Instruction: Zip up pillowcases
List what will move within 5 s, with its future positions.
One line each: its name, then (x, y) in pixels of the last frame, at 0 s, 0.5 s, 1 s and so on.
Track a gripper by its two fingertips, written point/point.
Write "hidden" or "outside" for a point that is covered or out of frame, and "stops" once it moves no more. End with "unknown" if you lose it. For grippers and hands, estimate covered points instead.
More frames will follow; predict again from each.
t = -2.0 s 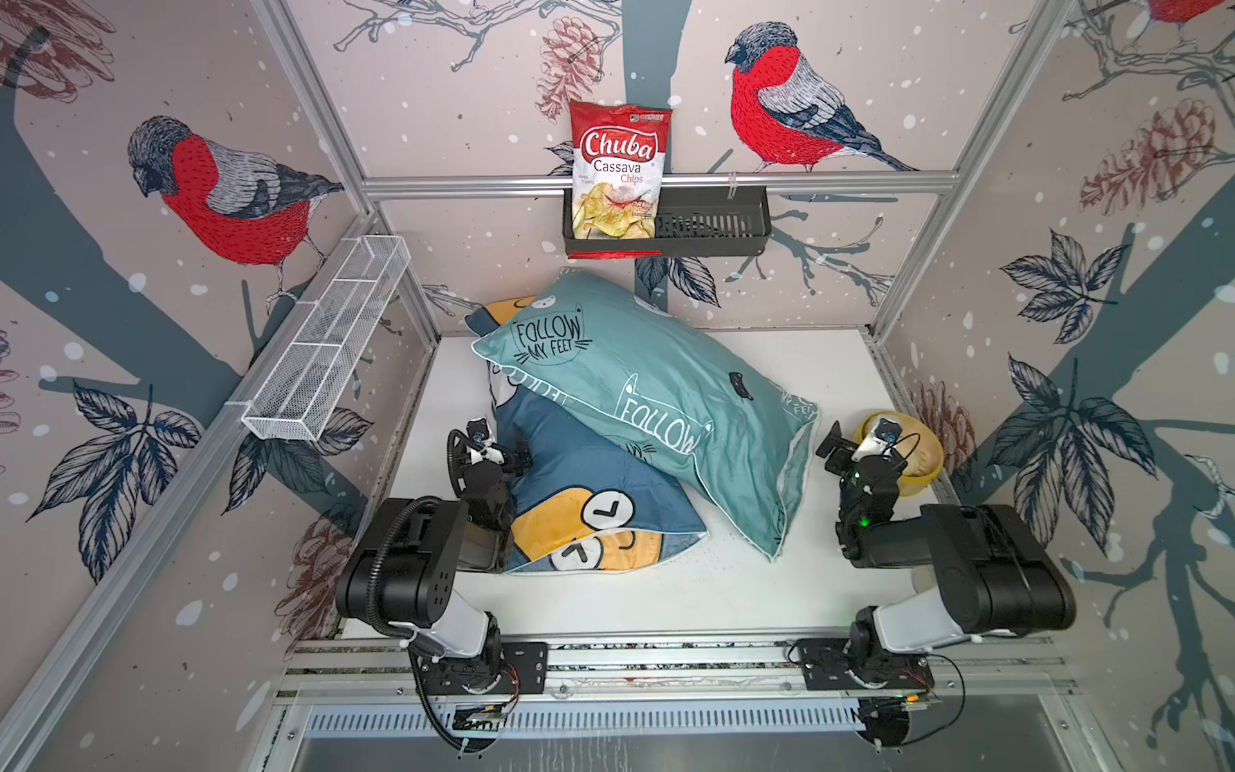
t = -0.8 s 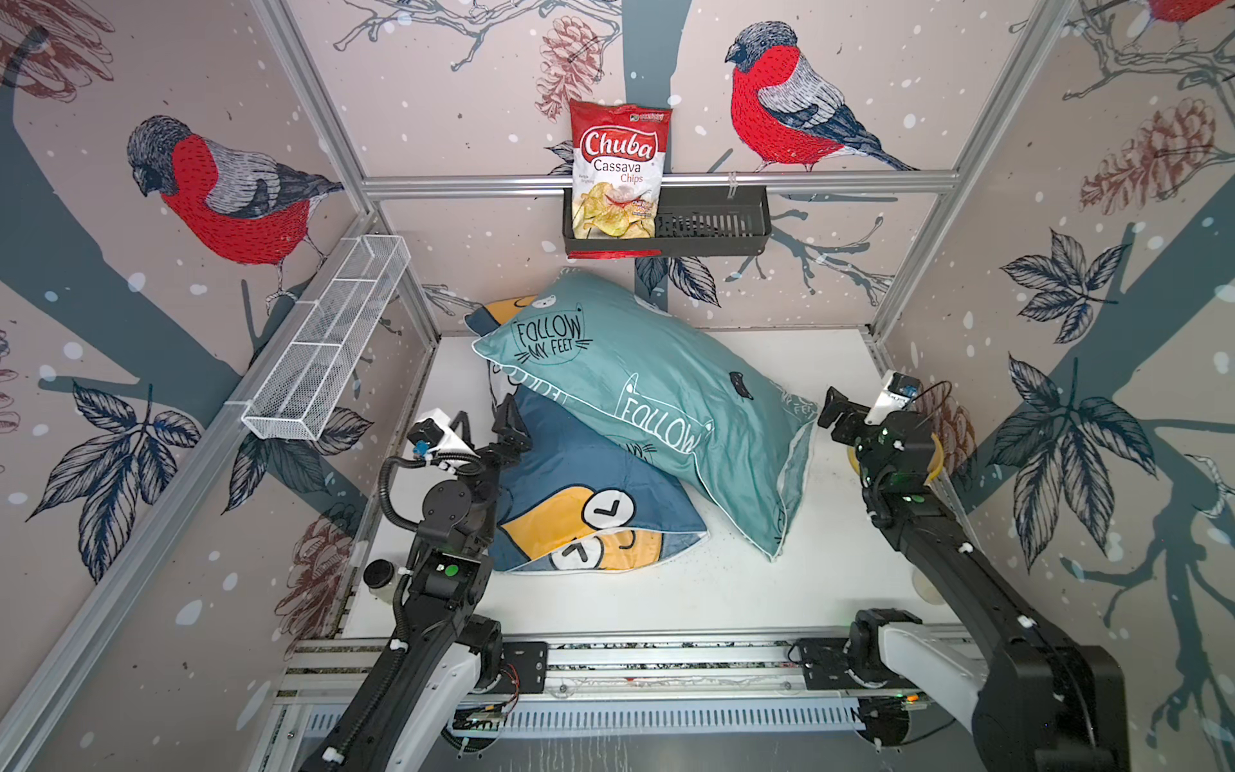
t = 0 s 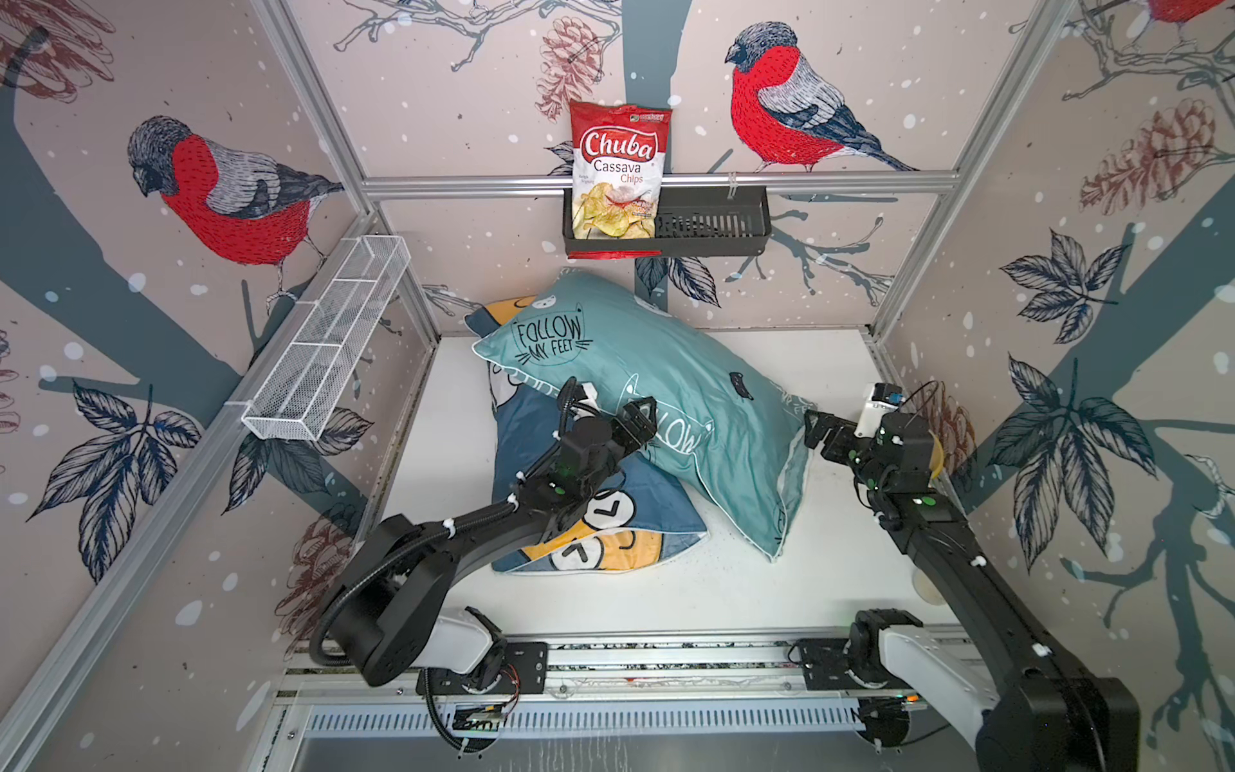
teal cat-print pillow: (656, 390) (662, 388) (654, 405) (658, 407) (689, 407) (749, 430) (755, 430) (747, 424) (746, 427) (743, 434) (736, 430)
robot's left gripper: (623, 421)/(653, 400) (641, 409)/(643, 408) (610, 430)/(612, 429) (613, 431)/(615, 430) (622, 397)/(624, 396) (684, 378)/(687, 377) (700, 372)/(702, 371) (678, 371)/(685, 370) (648, 354)/(689, 349) (705, 383)/(741, 383) (688, 389)/(717, 383)
robot's right gripper: (807, 413)/(851, 426) (798, 409)/(839, 419) (737, 378)/(762, 381) (694, 388)/(706, 386) (720, 369)/(721, 369) (802, 389)/(803, 390) (806, 402)/(808, 403) (783, 393)/(784, 394) (776, 392)/(777, 393) (769, 384)/(773, 388) (821, 406)/(847, 429)

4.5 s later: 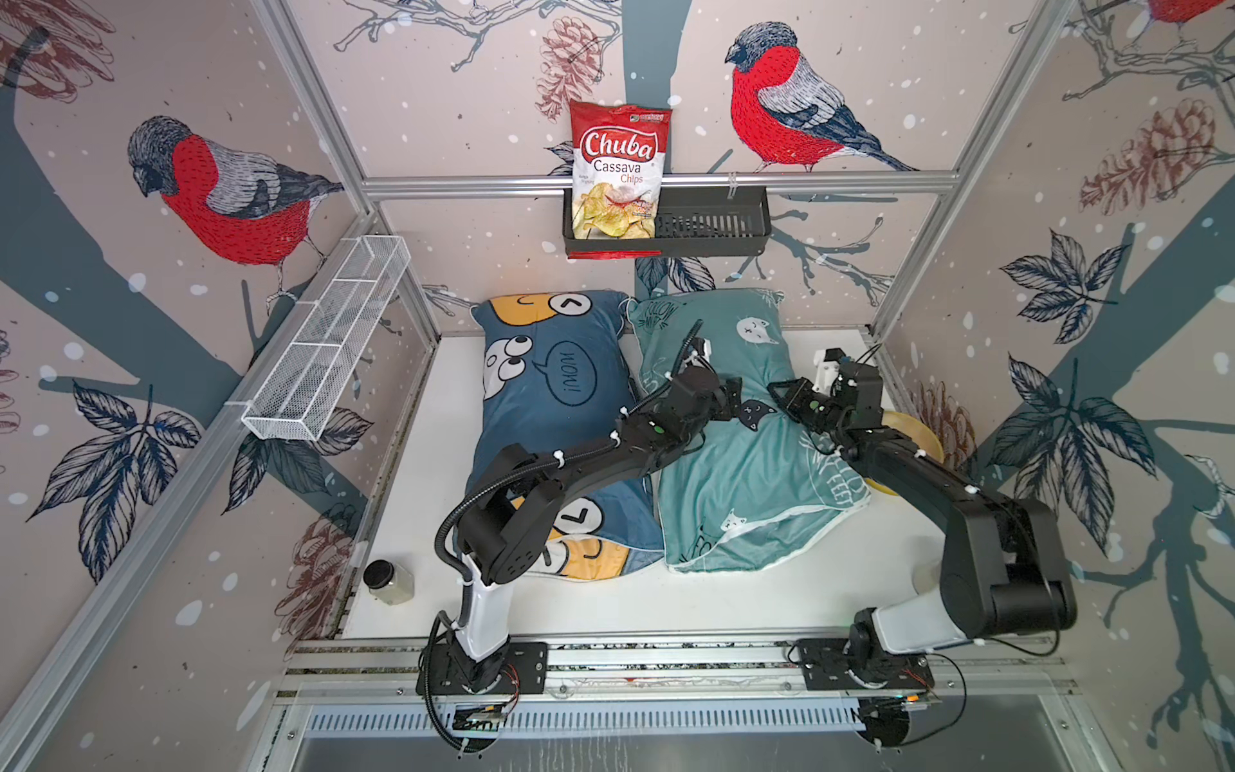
robot's left gripper: (703, 379)/(739, 379) (690, 390)/(719, 384) (686, 378)/(715, 372) (682, 376)/(710, 370) (683, 377)/(710, 370) (679, 375)/(710, 369) (683, 359)/(718, 359) (731, 464)/(746, 467) (771, 517)/(781, 516) (784, 510)/(791, 507) (791, 510)/(795, 508)
robot's right gripper: (769, 386)/(772, 388) (819, 400)/(846, 423) (816, 462)/(838, 482) (808, 484)/(828, 509) (802, 498)/(811, 510) (809, 497)/(812, 500) (811, 496)/(812, 497) (799, 499)/(800, 500) stops

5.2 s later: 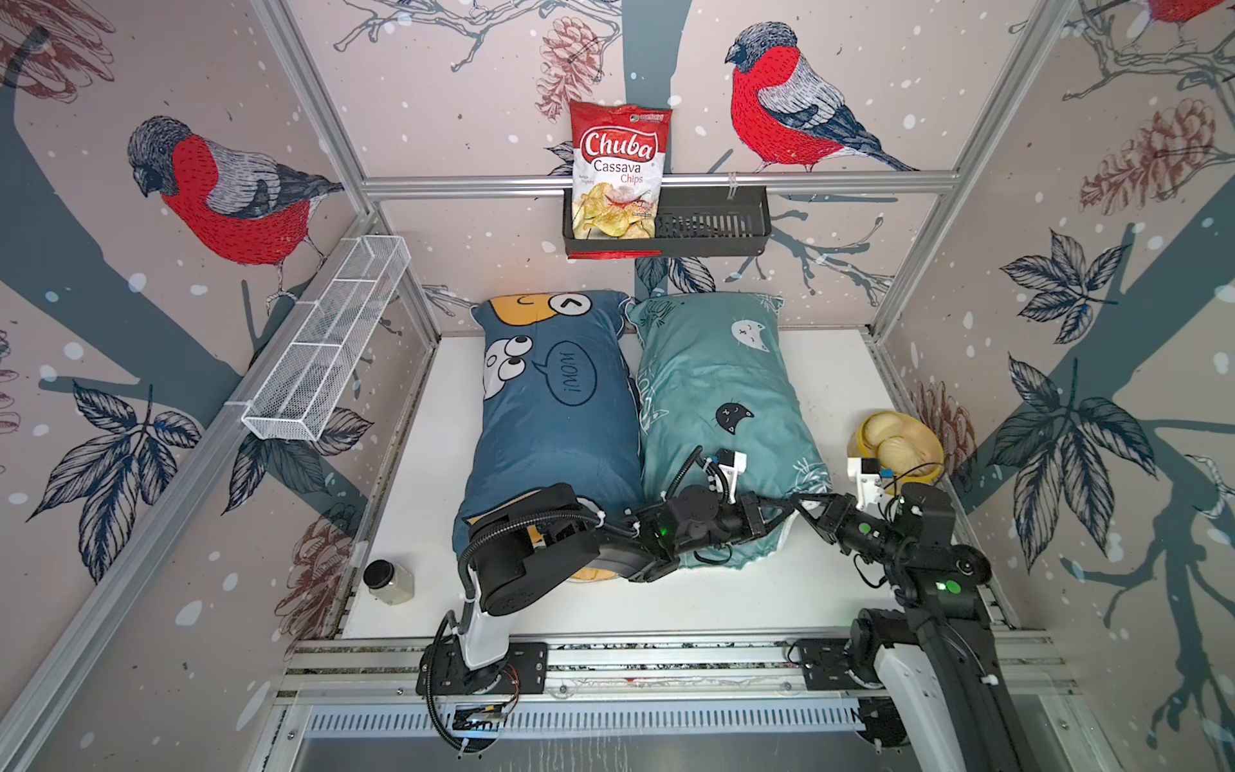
robot's left gripper: (792, 509)/(794, 509) (794, 508)/(795, 508) (796, 510)/(797, 510) (786, 521)/(787, 521) (779, 528)/(780, 528) (766, 536)/(767, 537) (746, 545)/(747, 545) (723, 555)/(725, 555) (697, 565)/(698, 565) (684, 569)/(685, 569) (676, 550)/(714, 557)
robot's right gripper: (791, 497)/(791, 498) (792, 496)/(793, 497) (796, 496)/(797, 497) (801, 491)/(802, 491) (811, 485)/(812, 485) (820, 480)/(821, 481) (830, 476)/(831, 477) (839, 470)/(840, 471) (850, 462)/(852, 463) (859, 458)/(860, 459) (850, 432)/(890, 457)

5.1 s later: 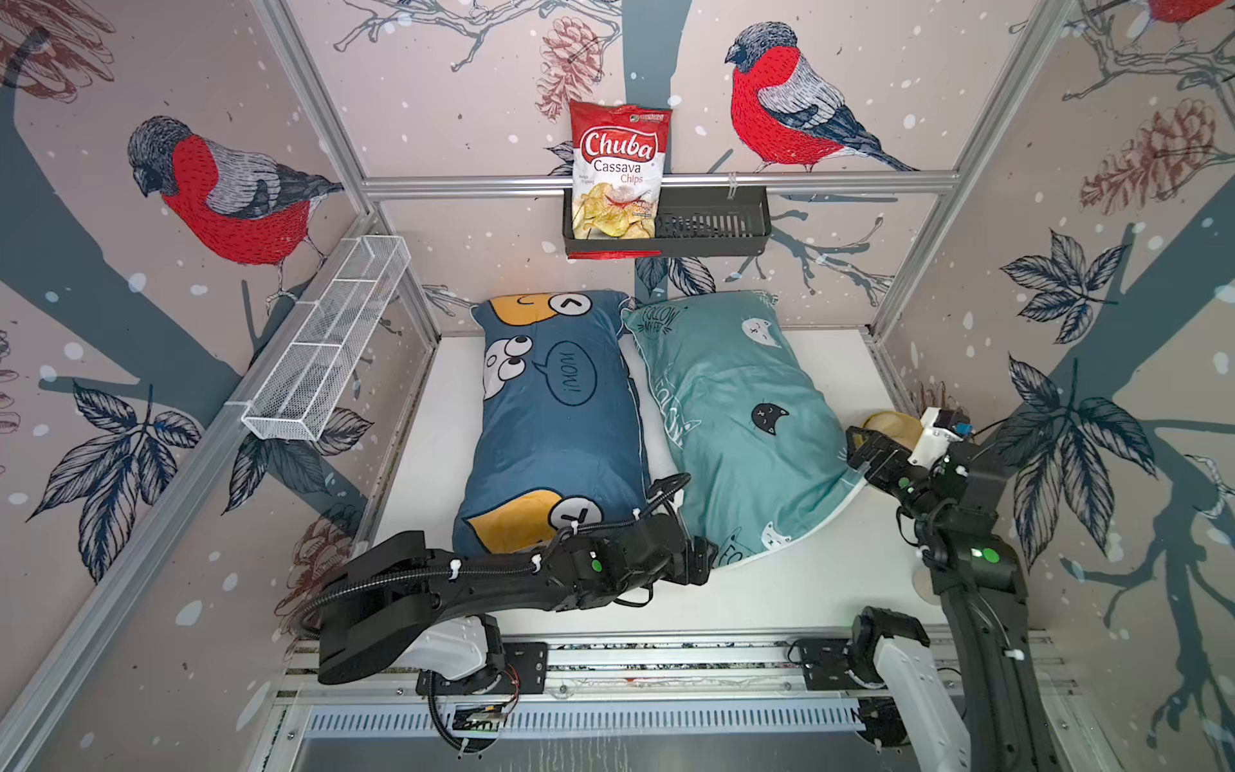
dark blue cartoon pillow: (556, 436) (557, 436) (559, 436) (561, 436) (583, 430) (593, 422) (594, 417) stops
robot's left gripper: (675, 541)/(717, 550) (594, 479)/(641, 478) (514, 464)/(557, 452) (529, 475)/(571, 465) (571, 472)/(604, 464) (603, 468)/(635, 461) (559, 475)/(603, 469) (551, 505)/(593, 500) (565, 522)/(604, 521) (573, 529)/(603, 529) (597, 526)/(602, 526)
robot's right gripper: (849, 430)/(889, 453) (723, 439)/(763, 442) (678, 436)/(704, 438) (684, 423)/(717, 422) (660, 490)/(681, 483) (650, 476)/(663, 475) (665, 441)/(678, 442) (669, 431)/(682, 433) (669, 431)/(682, 433) (669, 430)/(683, 431) (673, 425)/(691, 424)

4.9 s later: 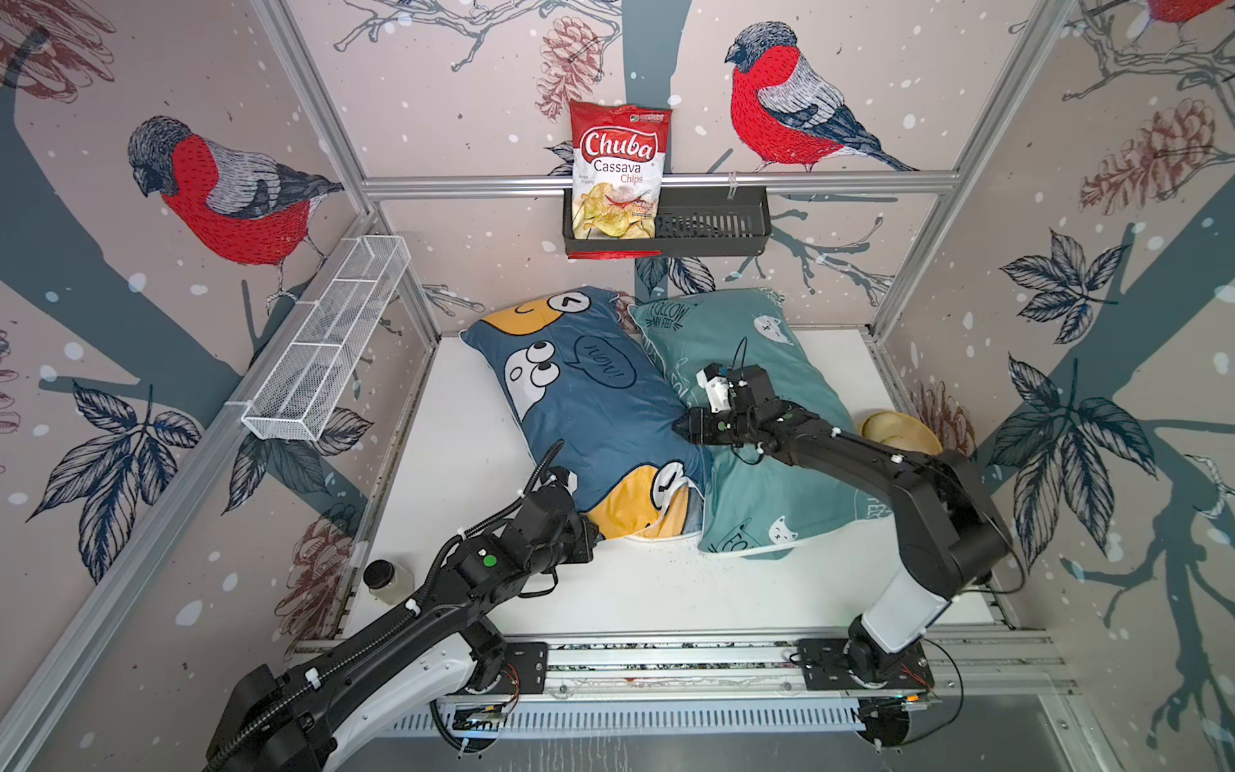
robot's left gripper: (590, 530)/(598, 529) (605, 506)/(606, 505) (603, 493)/(604, 493) (601, 491)/(602, 490) (602, 489)/(603, 488) (589, 499)/(604, 491) (598, 504)/(603, 500) (592, 502)/(593, 501) (604, 506)/(605, 506) (605, 499)/(605, 499) (606, 491)/(606, 491)
robot's right gripper: (672, 426)/(689, 426) (646, 486)/(660, 480) (609, 504)/(618, 498) (611, 513)/(620, 507) (607, 503)/(608, 502) (609, 495)/(610, 495) (604, 499)/(605, 499) (623, 498)/(627, 496) (622, 496)/(625, 495) (645, 463)/(649, 462) (662, 489)/(667, 486)

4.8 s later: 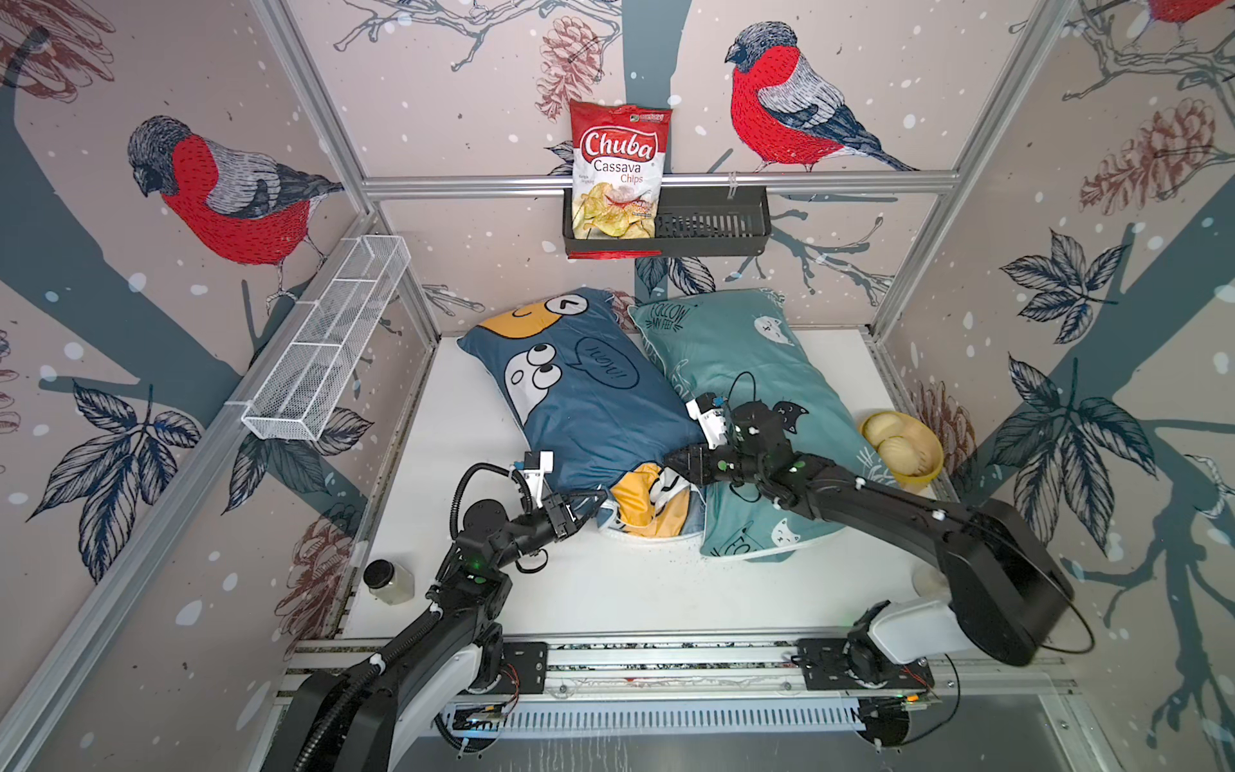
robot's left gripper: (605, 495)/(606, 494) (607, 491)/(607, 490) (608, 487)/(608, 487) (608, 487)/(609, 487) (608, 487)/(609, 487) (608, 487)/(608, 487) (607, 487)/(608, 487) (599, 482)/(600, 482) (584, 473)/(585, 473) (552, 461)/(553, 460) (529, 454)/(530, 454)
robot's right gripper: (662, 460)/(670, 459) (647, 507)/(650, 506) (626, 501)/(630, 501) (620, 497)/(623, 498) (620, 497)/(622, 497) (619, 496)/(621, 496) (620, 497)/(620, 497) (624, 505)/(624, 505) (632, 511)/(632, 511) (636, 519)/(636, 519) (650, 529)/(651, 529)

